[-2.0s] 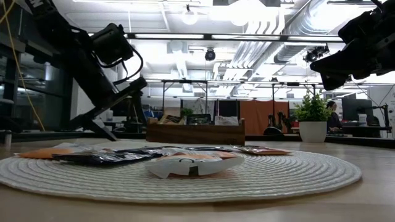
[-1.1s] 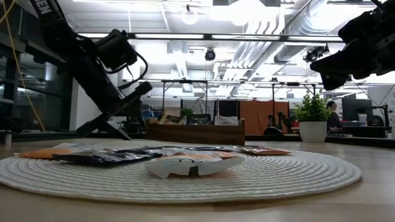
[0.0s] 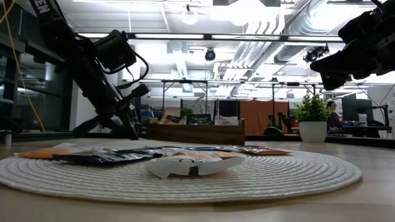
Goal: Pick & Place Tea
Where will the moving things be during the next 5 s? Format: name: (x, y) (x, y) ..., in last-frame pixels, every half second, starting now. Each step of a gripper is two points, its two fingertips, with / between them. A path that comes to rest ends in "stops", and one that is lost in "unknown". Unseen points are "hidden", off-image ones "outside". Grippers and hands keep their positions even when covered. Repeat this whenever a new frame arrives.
white and orange tea packet: (132, 141) (121, 132) (115, 122) (133, 111) (165, 88) (204, 75) (213, 90) (223, 106) (227, 116) (223, 120) (225, 118)
robot's left gripper: (136, 140)/(136, 140) (114, 128)/(114, 128) (110, 108)/(110, 108) (129, 95)/(129, 95) (157, 78)/(157, 78) (198, 66)/(198, 66) (227, 74)/(227, 74) (223, 98)/(223, 98) (221, 106)/(221, 106) (216, 113)/(216, 113) (217, 111)/(217, 111)

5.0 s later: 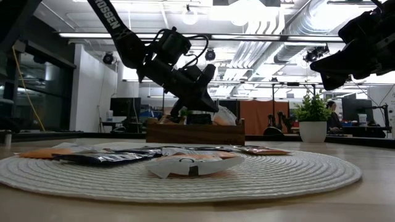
white and orange tea packet: (225, 118) (222, 121) (223, 123) (224, 125) stops
robot's left gripper: (217, 111)/(217, 111) (214, 115)/(214, 114) (212, 116)/(219, 111) (210, 91)/(218, 84) (172, 97)/(176, 89) (100, 120)/(110, 107) (61, 124)/(73, 107) (72, 129)/(84, 114) (69, 144)/(82, 131) (70, 144)/(83, 131) (79, 144)/(92, 131)

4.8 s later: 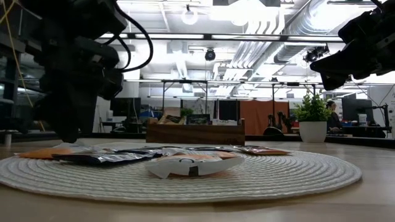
white and orange tea packet: (60, 151) (59, 152) (56, 153) (59, 153) (69, 149) (80, 142) (96, 131) (118, 118) (139, 101) (183, 86) (212, 89)
round woven placemat: (179, 171) (179, 171) (183, 173) (189, 174) (196, 176) (192, 175) (188, 174) stops
crumpled white and orange tea packet: (194, 166) (194, 166) (205, 167) (216, 168) (228, 169) (218, 169) (208, 168) stops
black foil tea packet: (102, 158) (102, 158) (105, 159) (111, 160) (118, 161) (113, 160) (108, 160) stops
robot's left gripper: (73, 147)/(86, 134) (73, 146)/(85, 133) (66, 152)/(78, 140) (67, 155)/(76, 146) (67, 164)/(67, 164) (74, 140)/(74, 140) (94, 108)/(94, 108) (110, 91)/(110, 91) (133, 76)/(133, 76) (179, 65)/(179, 65) (206, 74)/(206, 74)

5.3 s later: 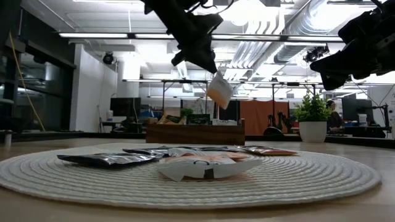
white and orange tea packet: (220, 90) (219, 124) (218, 144) (218, 144) (218, 144) (216, 144) (213, 144) (213, 144) (213, 142) (210, 139) (208, 136)
round woven placemat: (188, 174) (188, 174) (188, 174) (188, 174) (188, 174) (185, 173) (182, 171) (184, 170) (184, 167) (178, 165) (173, 162)
crumpled white and orange tea packet: (208, 168) (208, 168) (208, 168) (208, 168) (208, 168) (209, 167) (212, 166) (213, 165) (212, 164) (205, 161) (197, 159)
black foil tea packet: (108, 160) (108, 160) (108, 160) (108, 160) (108, 160) (109, 159) (111, 159) (114, 159) (117, 157) (115, 156) (113, 155)
robot's left gripper: (214, 73)/(214, 73) (221, 84)/(221, 84) (200, 92)/(200, 91) (202, 106)/(199, 111) (217, 119)/(214, 133) (220, 130)/(217, 147) (217, 124)/(217, 142) (218, 130)/(217, 148) (213, 127)/(213, 146) (211, 128)/(211, 143) (208, 138)/(208, 139)

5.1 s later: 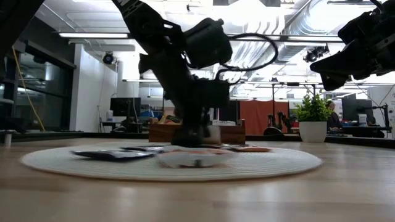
white and orange tea packet: (207, 135) (204, 118) (203, 86) (207, 81) (213, 84) (220, 89) (228, 100) (224, 112) (222, 118) (220, 120) (219, 123)
crumpled white and orange tea packet: (196, 158) (187, 158) stops
black foil tea packet: (113, 155) (105, 155) stops
robot's left gripper: (205, 137)/(205, 137) (204, 112)/(204, 112) (203, 80)/(203, 80) (201, 68)/(201, 68) (207, 76)/(207, 76) (224, 84)/(224, 84) (227, 97)/(227, 97) (223, 108)/(223, 108) (224, 117)/(224, 117) (218, 118)/(219, 119) (212, 115)/(213, 118)

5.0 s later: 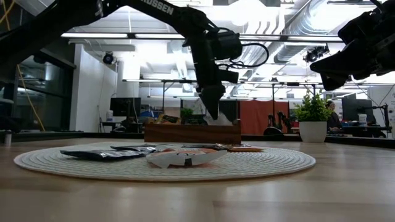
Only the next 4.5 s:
robot's left gripper: (212, 115)/(213, 118) (217, 97)/(219, 100) (210, 76)/(213, 74) (192, 57)/(194, 52) (143, 63)/(144, 57) (103, 85)/(106, 76) (96, 101)/(104, 85) (99, 134)/(118, 115) (87, 148)/(111, 128) (92, 154)/(117, 134)

